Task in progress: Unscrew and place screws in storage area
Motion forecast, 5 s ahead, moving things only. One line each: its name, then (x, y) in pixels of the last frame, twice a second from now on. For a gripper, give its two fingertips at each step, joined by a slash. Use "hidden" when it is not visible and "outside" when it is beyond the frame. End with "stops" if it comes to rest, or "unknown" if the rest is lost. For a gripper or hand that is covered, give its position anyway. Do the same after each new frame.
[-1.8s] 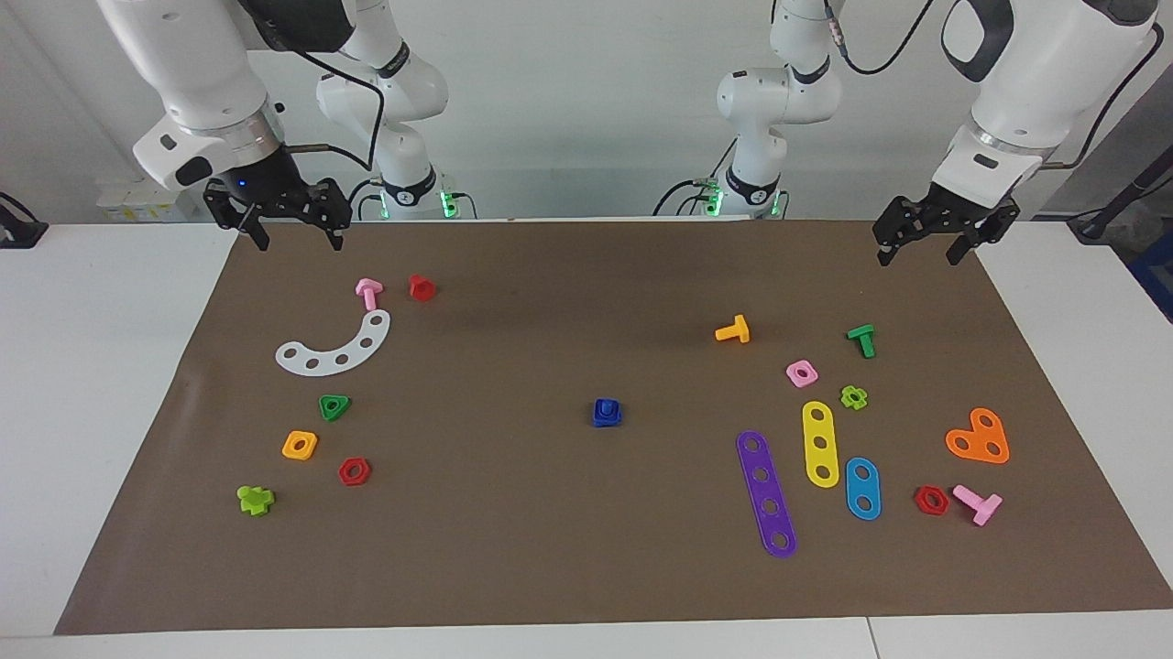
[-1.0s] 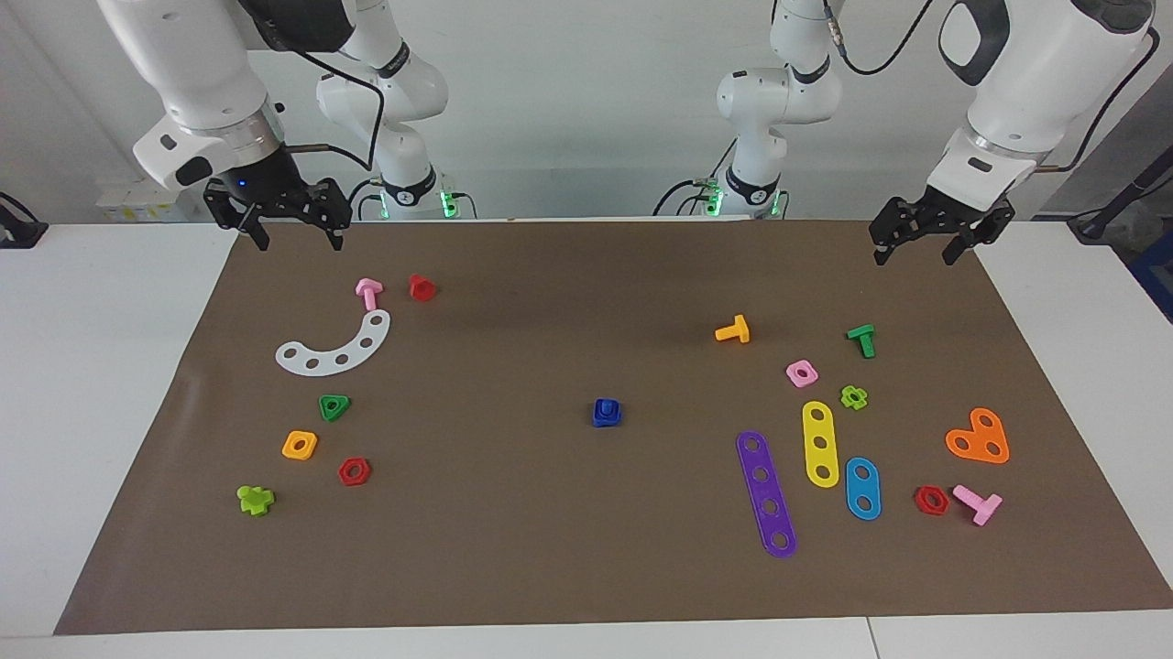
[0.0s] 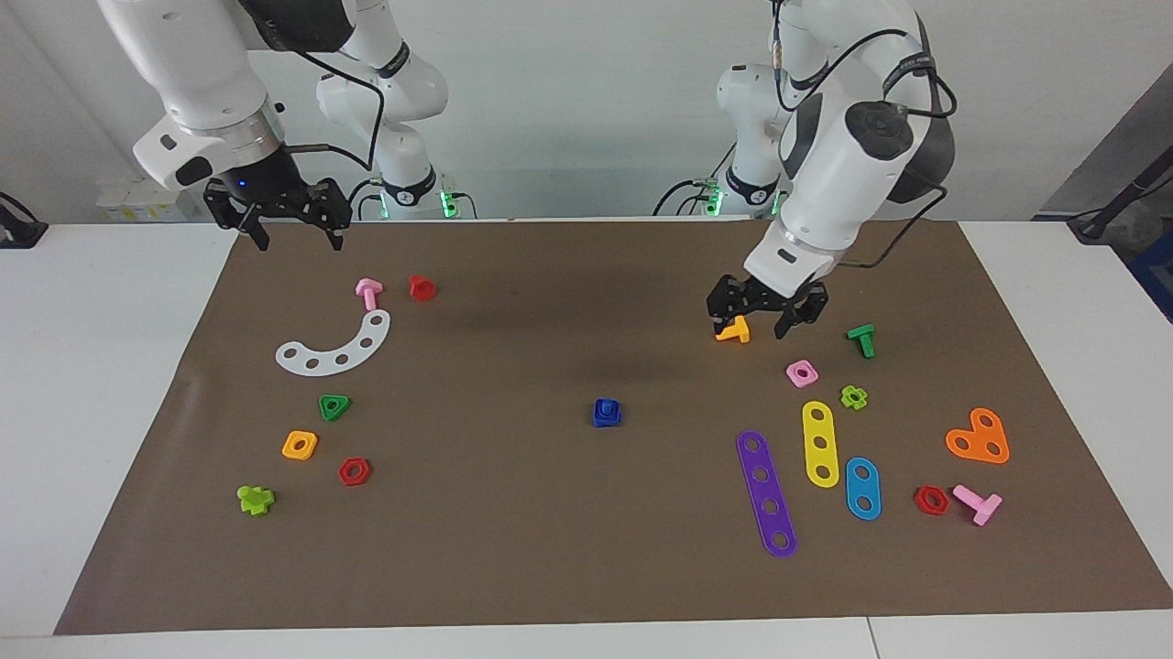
blue square nut: (607, 410) (607, 410) (607, 410) (607, 410) (607, 410) (607, 410) (607, 410) (605, 408) (605, 408) (615, 405) (651, 410)
robot's left gripper: (690, 350)/(745, 352) (612, 406)/(663, 406) (595, 412)/(643, 414) (587, 411)/(632, 413) (589, 410)/(630, 412) (586, 407)/(623, 409) (588, 407)/(620, 409) (591, 408)/(617, 410) (592, 407)/(617, 409) (595, 398)/(622, 399) (669, 418)/(695, 415)

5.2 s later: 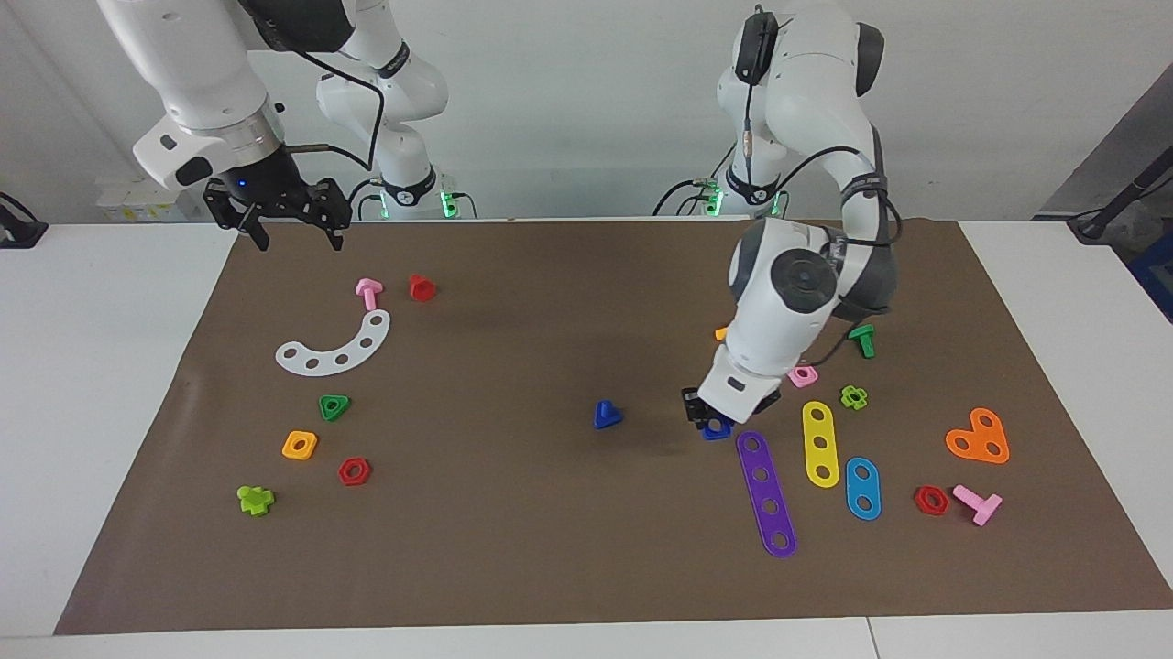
blue square nut: (717, 427) (777, 400) (764, 394) (751, 395) stops
robot's left gripper: (721, 422)/(747, 419) (773, 393)/(798, 393) (754, 391)/(778, 391) (735, 387)/(768, 387) (743, 390)/(793, 389) (876, 357)/(932, 352) (894, 312)/(956, 308) (894, 285)/(960, 282) (894, 284)/(960, 281) (889, 283)/(952, 279) (884, 281)/(947, 277)

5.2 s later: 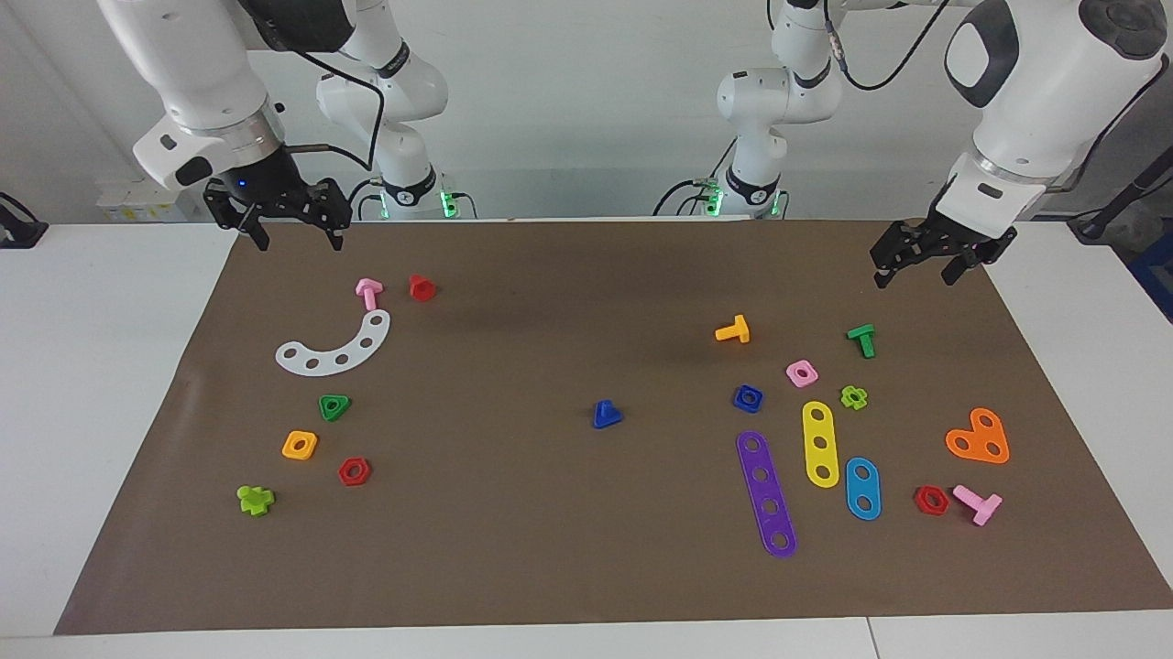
blue triangular screw: (607, 416) (607, 416) (607, 416) (607, 416) (607, 416) (607, 416) (607, 416) (607, 416) (604, 416) (571, 426) (485, 423)
robot's right gripper: (267, 244)/(335, 245) (267, 244)/(335, 245) (267, 244)/(335, 245) (285, 269)/(354, 266) (461, 334)/(522, 328) (562, 378)/(614, 372) (588, 409)/(627, 404) (592, 417)/(619, 414) (595, 422)/(613, 420) (584, 430)/(594, 429) (423, 427)/(434, 426)

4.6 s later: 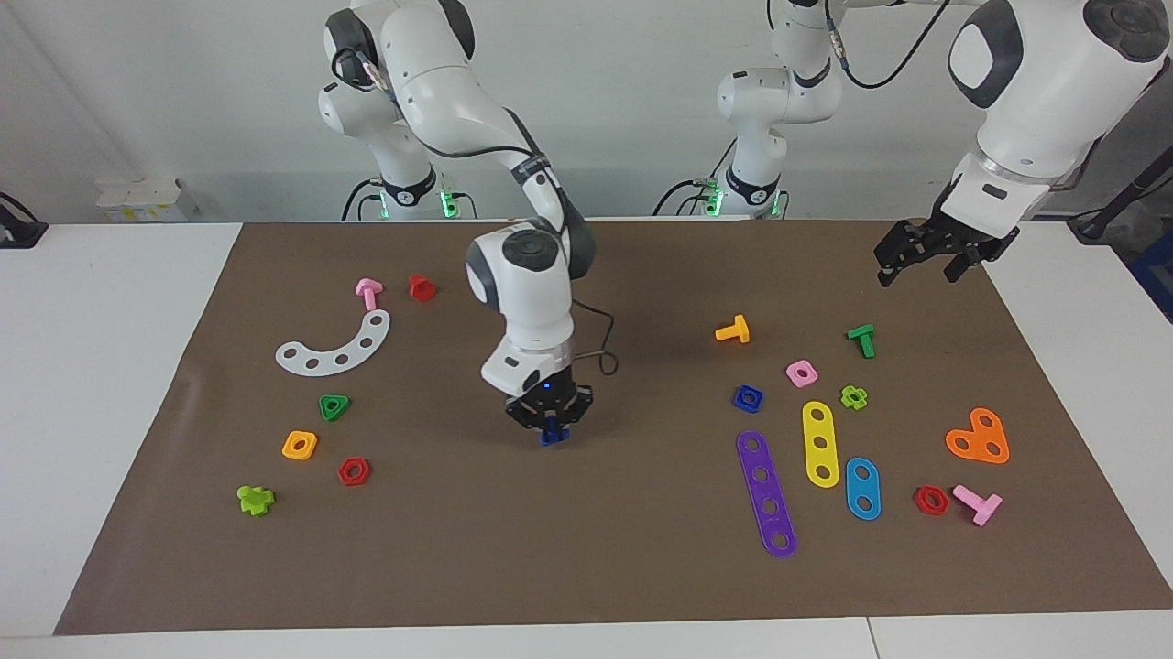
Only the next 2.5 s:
blue triangular screw: (554, 432) (456, 420) (387, 414) (374, 414) stops
robot's right gripper: (550, 438)/(560, 437) (397, 420)/(408, 419) (361, 422)/(372, 421) (351, 418)/(383, 415) (300, 358)/(360, 362) (247, 245)/(313, 249)

